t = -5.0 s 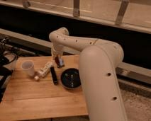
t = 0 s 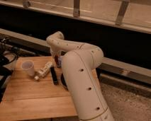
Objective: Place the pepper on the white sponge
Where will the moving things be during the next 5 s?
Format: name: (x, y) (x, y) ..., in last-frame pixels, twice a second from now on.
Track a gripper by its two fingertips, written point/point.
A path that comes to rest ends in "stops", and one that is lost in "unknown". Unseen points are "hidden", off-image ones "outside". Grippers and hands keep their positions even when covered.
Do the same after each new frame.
robot's right gripper: (52, 59)/(61, 57) (59, 54)/(61, 53) (57, 54)/(60, 54) (56, 55)/(60, 55) (55, 56)/(59, 55) (55, 56)/(59, 56) (55, 57)/(59, 56) (56, 57)/(57, 57) (56, 57)/(57, 57) (56, 58)/(63, 58) (51, 58)/(64, 58)

